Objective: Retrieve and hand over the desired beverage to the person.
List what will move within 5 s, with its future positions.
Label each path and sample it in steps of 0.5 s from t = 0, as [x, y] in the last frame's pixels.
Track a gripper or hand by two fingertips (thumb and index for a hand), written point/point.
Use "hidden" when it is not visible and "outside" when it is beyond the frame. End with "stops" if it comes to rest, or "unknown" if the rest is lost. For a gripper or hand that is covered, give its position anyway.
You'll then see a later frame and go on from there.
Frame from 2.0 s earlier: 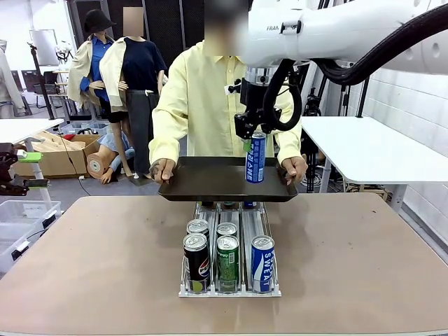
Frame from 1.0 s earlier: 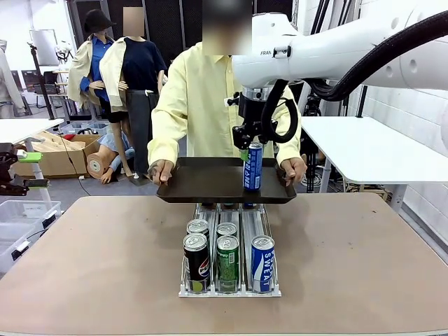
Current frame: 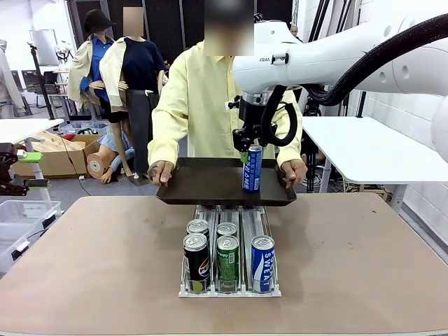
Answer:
blue Pocari Sweat can: [252, 169] [253, 169] [253, 169] [252, 169] [252, 169] [251, 168] [252, 164] [251, 156] [249, 142] [247, 127] [246, 131]
black serving tray: [227, 182] [227, 182] [227, 182] [227, 182] [226, 181] [226, 181] [226, 178] [227, 170] [228, 155] [228, 140] [228, 142]
right gripper: [244, 162]/[260, 159] [242, 161]/[264, 155] [242, 156]/[267, 150] [242, 154]/[268, 147] [242, 154]/[268, 147] [242, 153]/[268, 146] [250, 131]/[278, 131] [268, 116]/[294, 125] [298, 120]/[316, 140] [329, 124]/[338, 155] [337, 125]/[343, 159]
hand on the left: [164, 181]/[158, 186] [165, 181]/[158, 186] [165, 181]/[158, 186] [164, 181]/[158, 185] [164, 181]/[158, 185] [163, 179]/[157, 184] [164, 177]/[158, 181] [167, 169]/[161, 173] [173, 154]/[167, 158] [179, 138]/[173, 143] [183, 141]/[177, 146]
hand on the right: [290, 178]/[295, 186] [292, 178]/[295, 186] [292, 178]/[295, 186] [291, 178]/[295, 186] [290, 177]/[295, 186] [290, 177]/[294, 185] [290, 174]/[294, 182] [288, 165]/[292, 174] [283, 150]/[286, 158] [278, 135]/[280, 143] [274, 138]/[277, 145]

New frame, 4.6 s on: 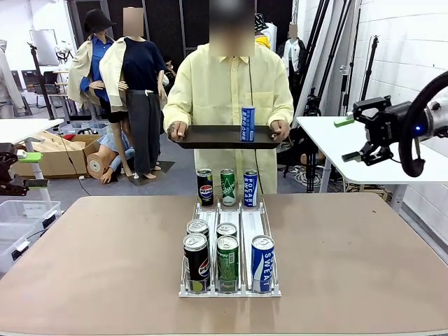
blue Pocari Sweat can: [247, 124] [246, 132] [245, 140] [246, 144] [245, 145] [247, 146] stops
black serving tray: [228, 136] [228, 143] [228, 151] [230, 153] stops
black Pepsi can: [205, 188] [205, 188] [205, 188] [205, 188] [205, 188] [205, 183] [203, 163] [201, 142] [201, 128] stops
right gripper: [335, 125]/[342, 158] [337, 125]/[343, 160] [340, 125]/[343, 161] [356, 133]/[354, 170] [364, 138]/[361, 176] stops
hand on the left: [181, 135]/[174, 140] [183, 143]/[177, 148] [186, 151]/[181, 155] [193, 153]/[182, 161] [205, 169]/[186, 184] [213, 175]/[196, 189] [212, 156]/[194, 168] [210, 137]/[192, 147] [211, 125]/[192, 133] stops
hand on the right: [277, 132]/[279, 140] [273, 140]/[277, 147] [269, 147]/[274, 153] [270, 152]/[274, 158] [270, 153]/[274, 159] [270, 154]/[275, 160] stops

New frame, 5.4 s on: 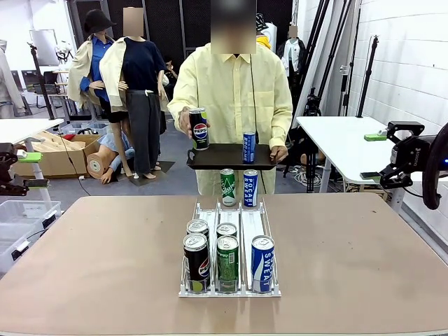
black Pepsi can: [199, 129] [198, 135] [199, 149] [201, 163] [204, 177] [206, 188] stops
left gripper: [41, 157]/[48, 183] [41, 157]/[48, 183] [41, 157]/[48, 183] [41, 157]/[48, 183] [41, 157]/[48, 183] [41, 157]/[48, 183] [45, 158]/[51, 184] [67, 166]/[66, 190] [107, 184]/[93, 201] [146, 206]/[122, 212] [178, 217]/[147, 213]
hand on the left: [209, 125]/[190, 134] [208, 130]/[189, 140] [207, 144]/[189, 154] [208, 152]/[189, 163] [209, 161]/[188, 171] [205, 165]/[187, 175] [187, 151]/[180, 159] [187, 152]/[178, 159] [186, 152]/[177, 159] [187, 156]/[181, 160] [189, 155]/[183, 160]

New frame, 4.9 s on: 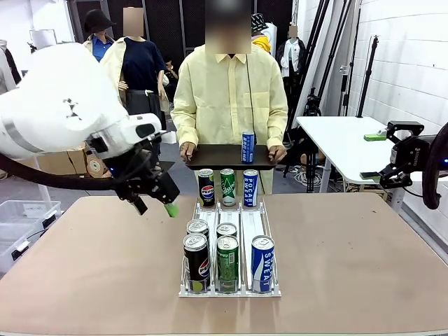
left gripper: [174, 216]/[143, 213] [191, 222]/[159, 215] [208, 228]/[174, 218] [207, 230]/[172, 220] [208, 233]/[171, 223] [208, 238]/[171, 229] [208, 242]/[171, 234] [208, 243]/[171, 234] [208, 243]/[171, 234] [208, 247]/[172, 239] [208, 252]/[173, 244]

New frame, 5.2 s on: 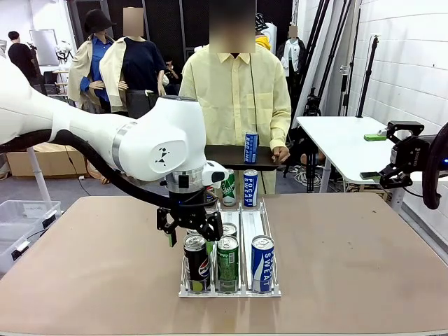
black Pepsi can: [197, 263] [197, 263] [197, 263] [197, 263] [197, 263] [196, 247] [183, 216] [146, 190] [99, 177] [80, 181] [76, 184]
black Pepsi can: [199, 246] [199, 246] [199, 246] [199, 246] [199, 246] hidden [200, 259] [198, 262] stops
left gripper: [209, 253]/[173, 246] [213, 255]/[177, 249] [212, 255]/[179, 250] [210, 255]/[181, 251] [209, 255]/[183, 253] [207, 237]/[180, 235] [196, 206]/[168, 205] [159, 179]/[131, 180] [111, 166]/[84, 170] [91, 171]/[64, 175] [87, 174]/[59, 178]

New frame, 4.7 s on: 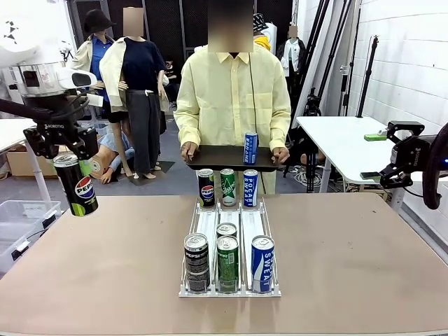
blue Pocari Sweat can: [251, 148] [250, 147] [249, 146] [252, 138] [257, 143] [255, 156] [254, 168] stops
black serving tray: [233, 158] [232, 156] [232, 154] [234, 148] [235, 156] [232, 172] [230, 184] [228, 183] stops
black Pepsi can: [76, 184] [76, 184] [76, 184] [76, 184] [76, 184] [76, 184] [76, 184] [99, 174] [136, 157] [167, 147] [185, 155]
left gripper: [87, 174]/[59, 178] [87, 174]/[59, 178] [87, 174]/[59, 178] [87, 174]/[59, 178] [87, 174]/[59, 178] [87, 174]/[59, 178] [87, 174]/[59, 178] [109, 163]/[82, 168] [145, 146]/[120, 151] [176, 137]/[152, 139] [195, 146]/[172, 146]
hand on the left: [190, 155]/[185, 160] [189, 153]/[184, 158] [188, 150]/[183, 156] [185, 144]/[179, 150] [179, 151]/[172, 157] [170, 168]/[163, 175] [167, 182]/[160, 188] [165, 182]/[158, 187] stops
hand on the right: [275, 155]/[279, 162] [275, 154]/[279, 162] [274, 153]/[279, 161] [281, 145]/[285, 153] [290, 152]/[295, 161] [293, 166]/[299, 174] [293, 176]/[297, 184] [290, 175]/[295, 184] stops

